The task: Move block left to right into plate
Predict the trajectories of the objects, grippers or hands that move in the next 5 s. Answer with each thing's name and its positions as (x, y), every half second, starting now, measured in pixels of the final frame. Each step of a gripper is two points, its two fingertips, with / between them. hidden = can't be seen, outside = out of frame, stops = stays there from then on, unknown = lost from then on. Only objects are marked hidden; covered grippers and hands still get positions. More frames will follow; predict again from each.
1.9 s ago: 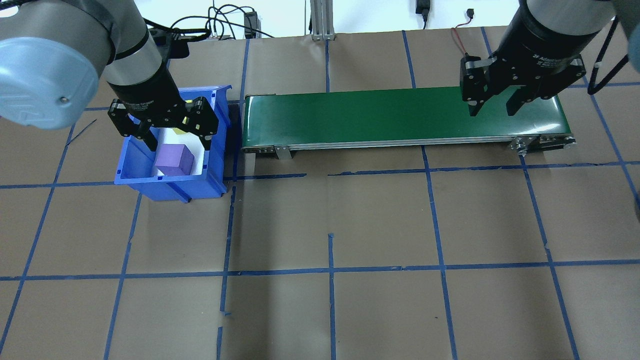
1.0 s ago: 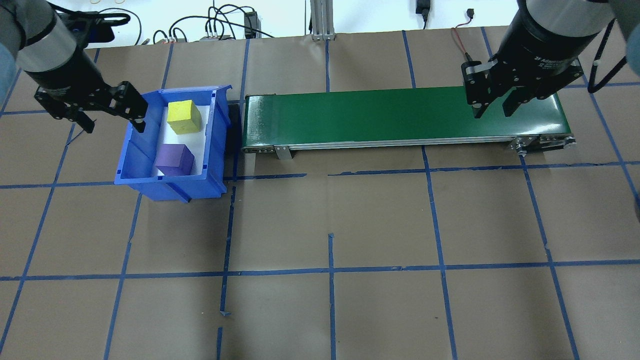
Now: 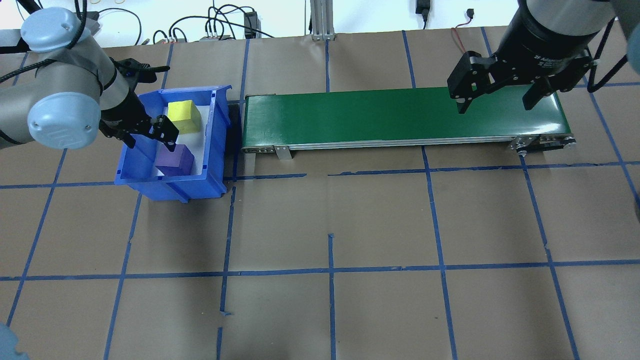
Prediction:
purple block: (174, 159) (174, 159) (174, 159) (171, 150) (157, 131) (178, 102) (243, 98) (267, 105) (276, 112) (289, 109) (302, 109)
robot's left gripper: (135, 145)/(172, 148) (150, 154)/(184, 159) (157, 156)/(187, 161) (176, 167)/(184, 168) (155, 137)/(164, 138) (167, 105)/(177, 106) (240, 101)/(249, 101) (252, 109)/(287, 107) (244, 99)/(281, 99) (173, 88)/(211, 81) (157, 103)/(194, 97)

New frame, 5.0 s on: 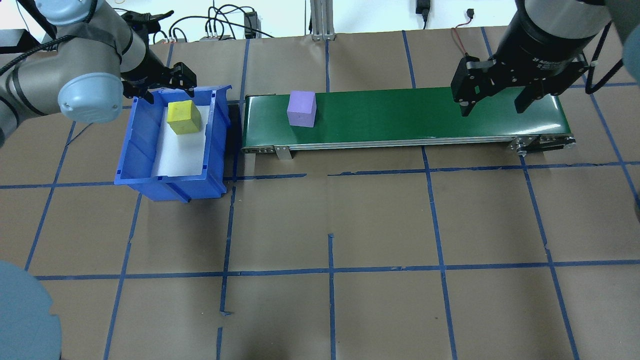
purple block: (302, 109) (318, 108) (331, 107) (343, 107) (358, 106) (371, 106) (382, 105) (397, 104) (410, 104) (425, 103) (438, 103)
yellow block: (184, 117) (184, 117) (184, 117) (176, 108) (171, 77) (251, 86) (270, 99) (284, 109) (295, 109) (309, 109) (323, 108)
robot's left gripper: (157, 103)/(194, 97) (161, 111)/(195, 106) (173, 120)/(197, 116) (172, 110)/(184, 108) (165, 75)/(180, 73) (248, 83)/(263, 81) (257, 101)/(293, 95) (242, 100)/(280, 95) (172, 103)/(218, 97) (127, 136)/(180, 129) (110, 129)/(163, 122)
robot's right gripper: (461, 109)/(521, 106) (460, 110)/(521, 107) (466, 103)/(525, 99) (492, 99)/(541, 101) (493, 108)/(529, 114) (487, 110)/(515, 120) (486, 101)/(513, 112) (485, 99)/(512, 107) (483, 101)/(510, 107) (481, 86)/(508, 95) (478, 89)/(505, 97)

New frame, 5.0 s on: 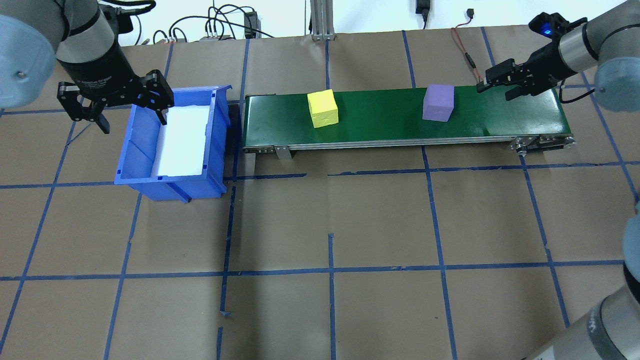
purple block: (438, 103) (448, 102) (465, 101) (481, 102) (496, 102) (523, 106) (597, 133) (639, 149) hidden hidden hidden
yellow block: (323, 108) (333, 108) (349, 107) (364, 106) (378, 106) (393, 106) (406, 105) (420, 105) (433, 104) (447, 103) (460, 102)
robot's left gripper: (110, 129)/(163, 122) (100, 127)/(153, 120) stops
robot's right gripper: (478, 89)/(505, 97) (477, 87)/(502, 95) (475, 88)/(500, 97) (474, 89)/(499, 98) (485, 97)/(498, 100) (507, 99)/(521, 100) (575, 119)/(591, 119) outside outside outside (613, 141)/outside

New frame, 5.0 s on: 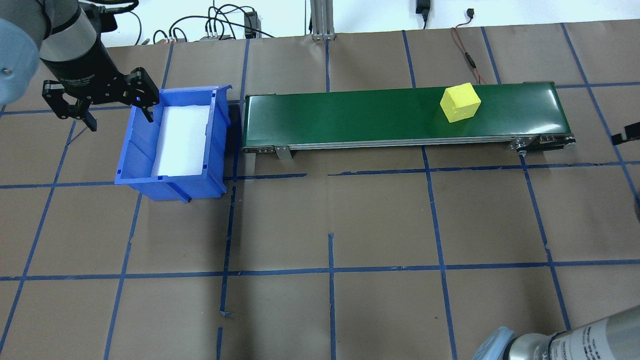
yellow block: (460, 102) (473, 102) (486, 102) (500, 101) (520, 102) (585, 123) hidden hidden hidden hidden hidden
robot's right gripper: (613, 141)/outside (536, 112)/(565, 118) (497, 91)/(526, 94) (490, 102)/(510, 102) (508, 107)/(529, 105) (567, 119)/(591, 115) outside outside outside outside outside

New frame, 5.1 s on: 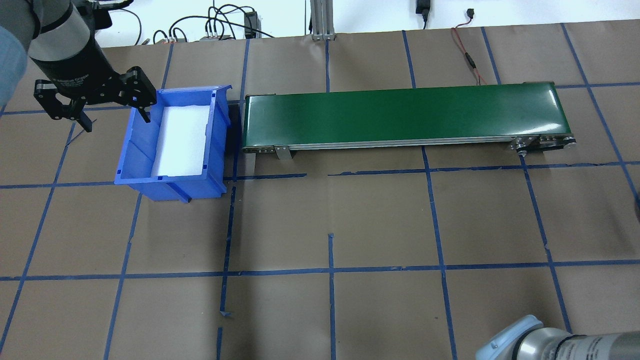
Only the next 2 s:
robot's right gripper: outside (608, 164)/outside (542, 136)/(596, 134) (476, 133)/(535, 124) (448, 134)/(504, 128)

